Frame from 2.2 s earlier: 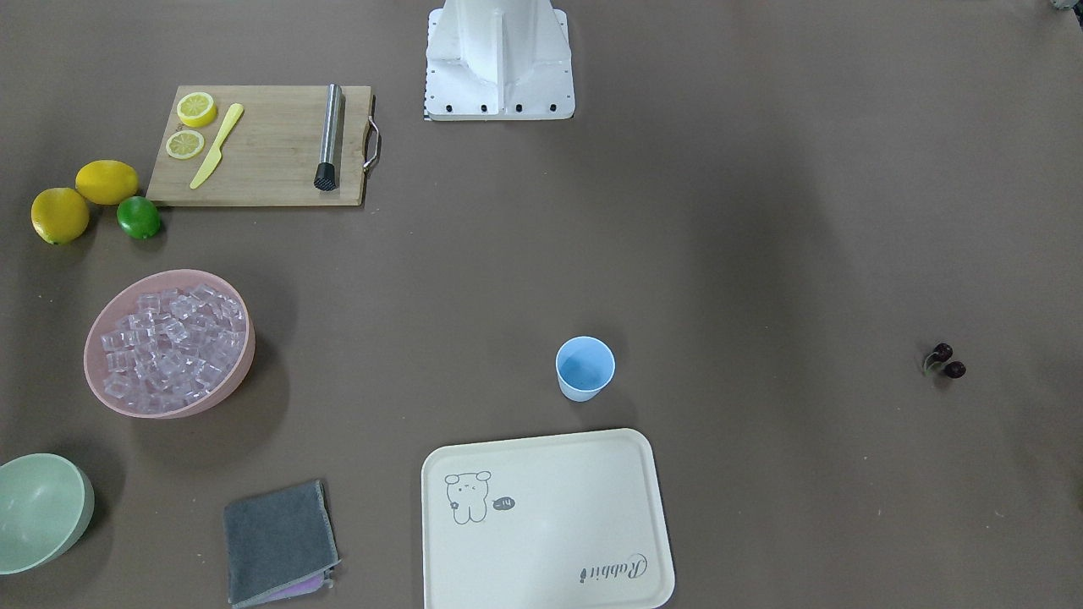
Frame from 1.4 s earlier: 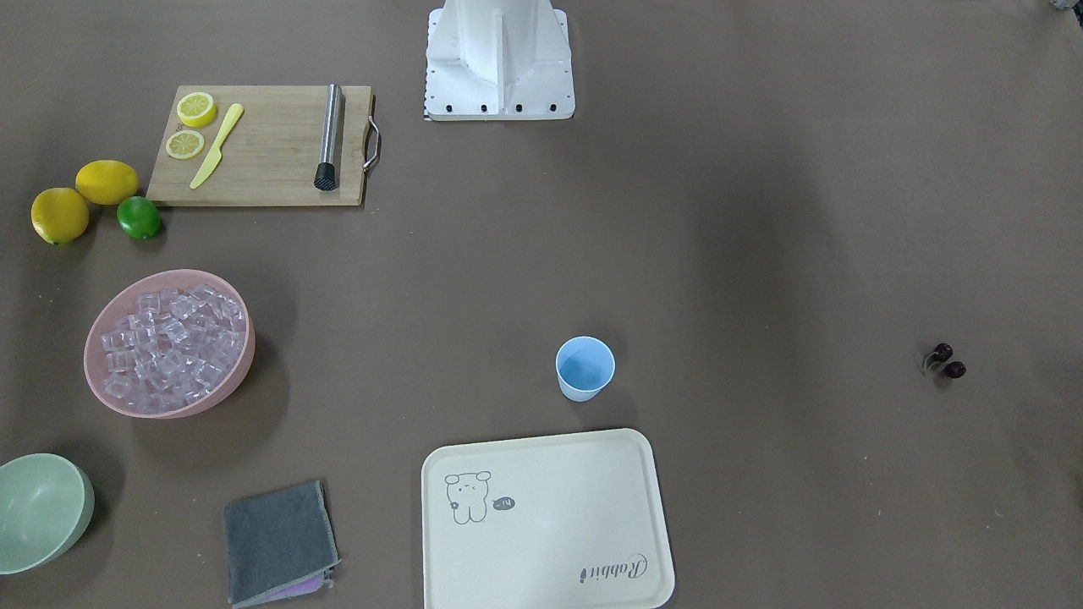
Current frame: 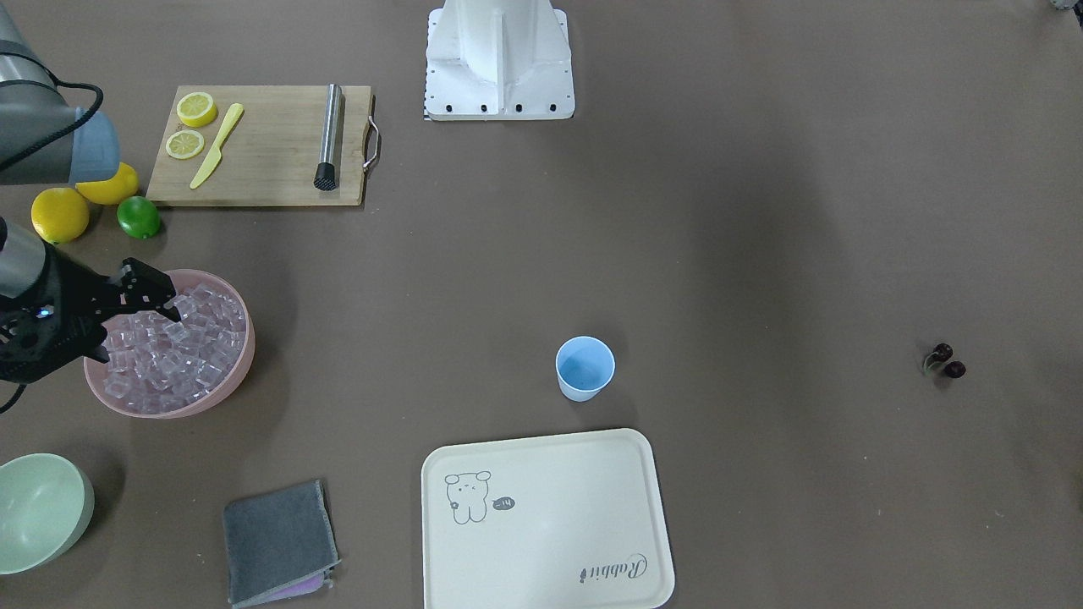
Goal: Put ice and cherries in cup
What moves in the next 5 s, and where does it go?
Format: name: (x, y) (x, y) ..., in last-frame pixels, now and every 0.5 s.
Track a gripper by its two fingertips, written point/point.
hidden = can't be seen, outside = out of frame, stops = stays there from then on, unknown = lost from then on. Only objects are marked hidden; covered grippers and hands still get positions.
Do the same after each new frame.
clear ice cube: (171, 332) (171, 332) (171, 332) (169, 333) (161, 337) (153, 342) hidden hidden (566, 351) (585, 353) (583, 365)
robot's right gripper: (177, 319)/(110, 357) (218, 326)/(154, 360) (211, 326)/(155, 355) (201, 330)/(163, 349) (187, 333)/(171, 342) (181, 335)/(165, 342) (298, 347)/(281, 353) (501, 358)/(484, 363) (582, 351)/(566, 355) (602, 357)/(586, 361) (611, 363)/(586, 369)

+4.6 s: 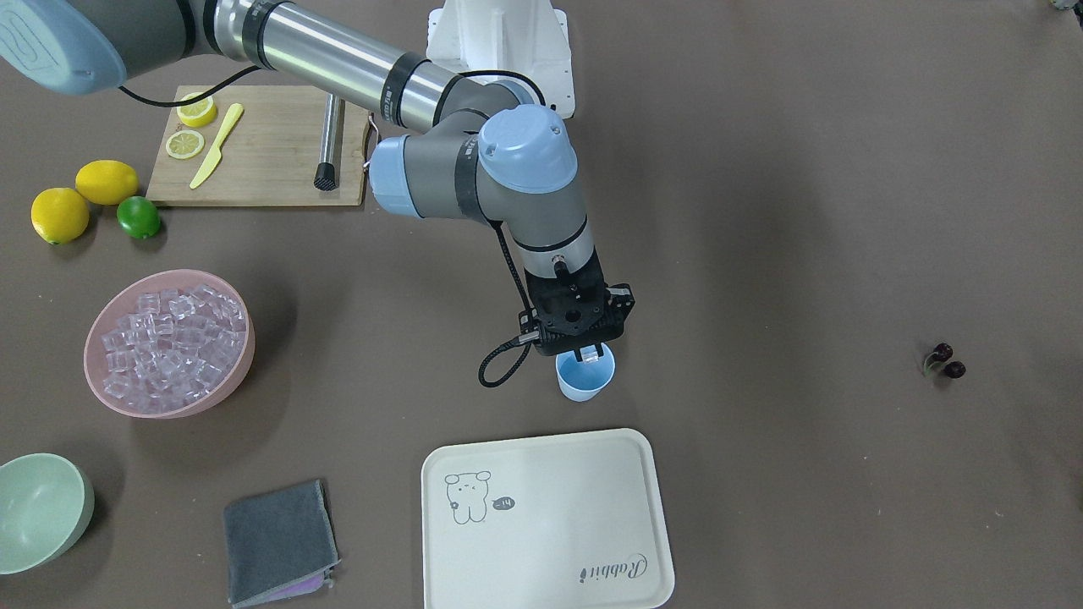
robot's right gripper: (603, 359)/(587, 363) (614, 363)/(581, 370) (576, 366)/(508, 382) (368, 391)/(302, 416) (242, 380)/(183, 411) (230, 343)/(176, 375) (223, 344)/(175, 374) (203, 351)/(153, 382) (213, 352)/(167, 381) (201, 360)/(176, 376) (189, 362)/(164, 377)

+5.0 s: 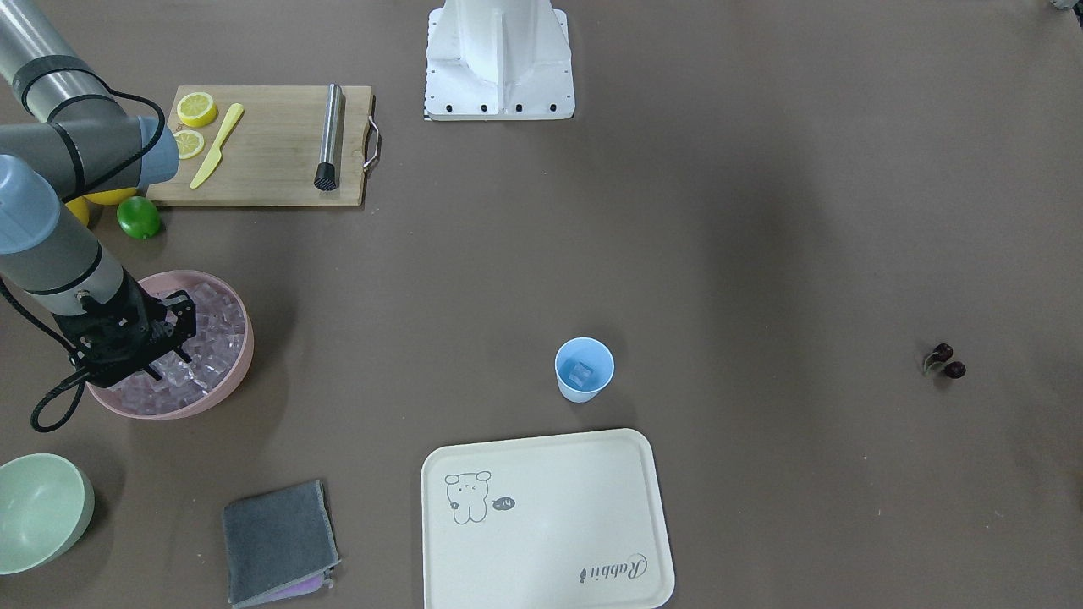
clear ice cube: (171, 364) hidden hidden hidden hidden (585, 369) stops
robot's right gripper: (188, 362)/(164, 377) (198, 350)/(172, 364) (384, 324)/(358, 336) (552, 339)/(526, 348) (596, 364)/(571, 374) (605, 373)/(581, 383) (613, 372)/(578, 386) (582, 364)/(517, 392) (364, 339)/(292, 378) (220, 324)/(146, 363) (200, 343)/(129, 379)

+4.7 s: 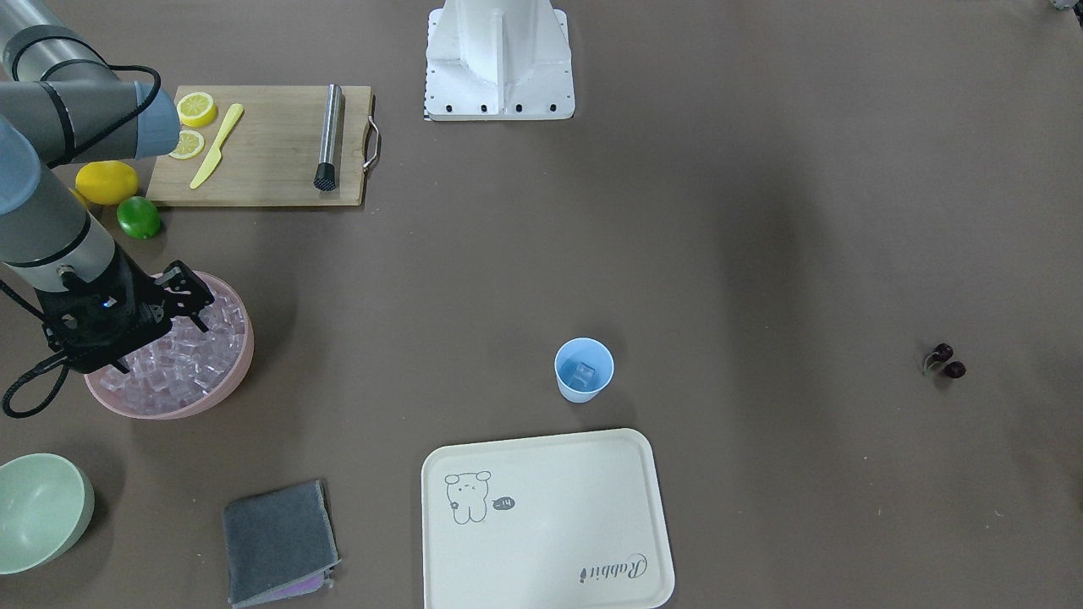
clear ice cube: (179, 372) (179, 372) (179, 372) (179, 372) (178, 370) (178, 369) (202, 352) (272, 341) (415, 353) (559, 365) (586, 369)
robot's right gripper: (204, 331)/(132, 368) (204, 354)/(135, 390) (212, 356)/(146, 392) (205, 358)/(154, 386) (199, 365)/(168, 382) (193, 368)/(173, 379) (189, 347)/(167, 359) (379, 342)/(357, 351) (552, 353)/(531, 359) (596, 369)/(575, 375) (602, 365)/(583, 371)

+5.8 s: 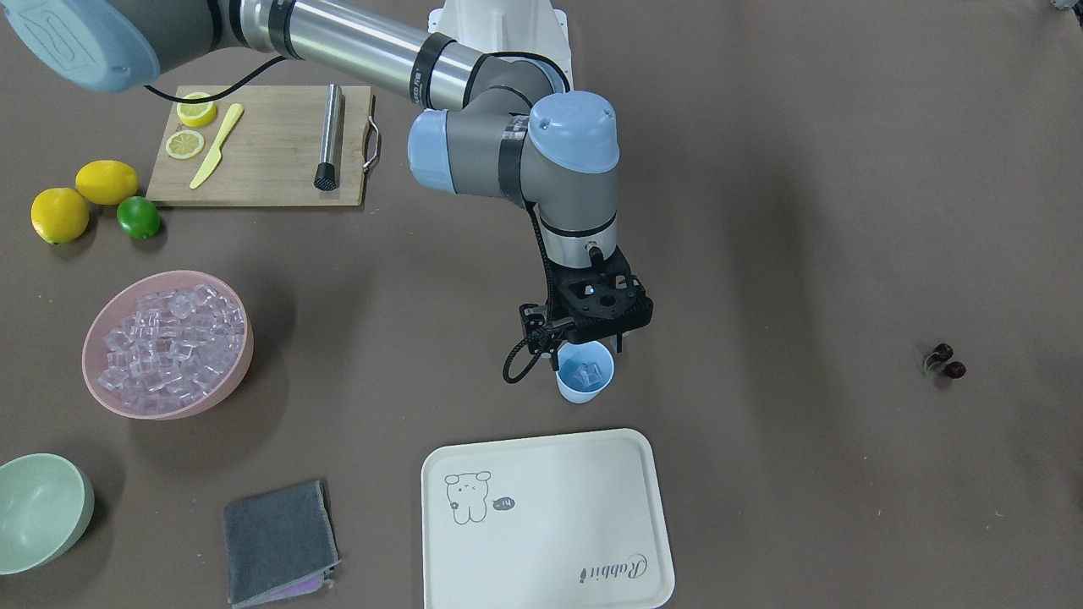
pair of dark cherries: (944, 360) (944, 360) (944, 360) (944, 360) (944, 360) (944, 360) (929, 365) (841, 367) (707, 367) (618, 367) (601, 367)
robot's left gripper: outside outside/(1060, 315) (1040, 370)/(976, 356) (992, 373)/(933, 357) (979, 370)/(923, 353) (960, 363)/(936, 357) (948, 365)/(935, 362) (882, 360)/(869, 358) (726, 353)/(714, 352) (601, 361)/(590, 360) (581, 356)/(570, 356)
robot's right gripper: (615, 359)/(560, 374) (469, 360)/(393, 389) (111, 328)/(25, 373) outside outside outside outside outside outside outside outside

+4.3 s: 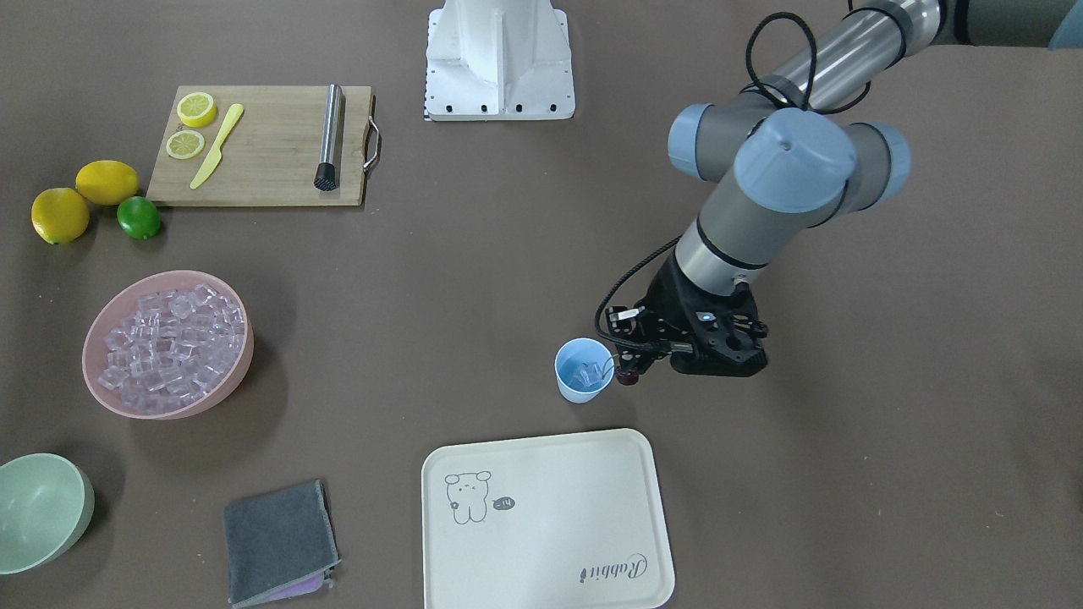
pair of dark cherries: (624, 367) (607, 367) (590, 367) (573, 367) stops
robot's left gripper: (637, 362)/(625, 362) (578, 356)/(567, 356) (591, 358)/(580, 357) (616, 358)/(570, 356) (794, 376)/(731, 375) outside/(1031, 339) outside outside/(1075, 192) outside/(1077, 179) outside outside

